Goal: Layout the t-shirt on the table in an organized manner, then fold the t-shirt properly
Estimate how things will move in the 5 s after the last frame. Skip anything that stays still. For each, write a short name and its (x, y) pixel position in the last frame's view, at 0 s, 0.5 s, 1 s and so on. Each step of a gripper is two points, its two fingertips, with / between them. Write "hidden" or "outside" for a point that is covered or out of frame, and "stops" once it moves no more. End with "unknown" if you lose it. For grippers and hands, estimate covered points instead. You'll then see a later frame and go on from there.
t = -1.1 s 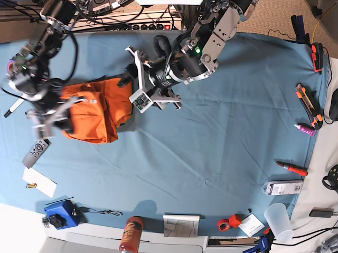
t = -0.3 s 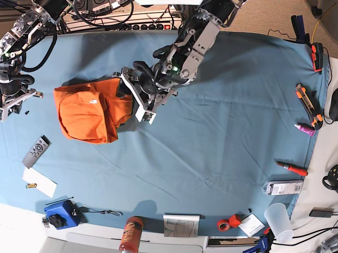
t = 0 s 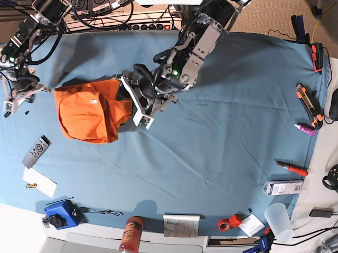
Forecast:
orange t-shirt: (93, 110) (94, 110) (96, 109) (103, 106) (133, 115) (126, 122) (116, 125) (118, 129) (120, 130) stops
robot's left gripper: (137, 109)/(118, 102) (140, 103)/(123, 99) (132, 102)/(123, 100) (129, 90)/(128, 89) (177, 121)/(176, 121) (151, 153)/(150, 151) (127, 158)/(126, 157) (151, 181)/(151, 181) (176, 201)/(176, 201) (218, 179)/(218, 178) (249, 152)/(249, 152)
robot's right gripper: (36, 98)/(36, 97) (61, 110)/(61, 110) (68, 109)/(68, 109) (66, 110)/(66, 110) (67, 110)/(66, 110) (67, 108)/(67, 108) (67, 108)/(67, 108) (69, 113)/(69, 113) (89, 149)/(88, 149) (124, 148)/(124, 148) (100, 146)/(99, 146)

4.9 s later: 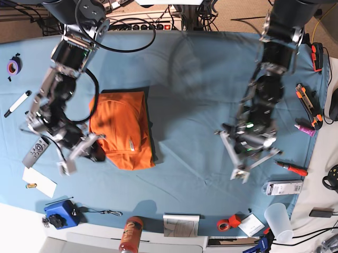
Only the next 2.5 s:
robot's left gripper: (242, 157)/(241, 157) (268, 119)/(268, 118) (286, 68)/(286, 68) (283, 24)/(283, 24) outside outside
robot's right gripper: (108, 154)/(108, 154) (84, 103)/(83, 103) (82, 49)/(81, 49) (84, 10)/(84, 10) outside outside

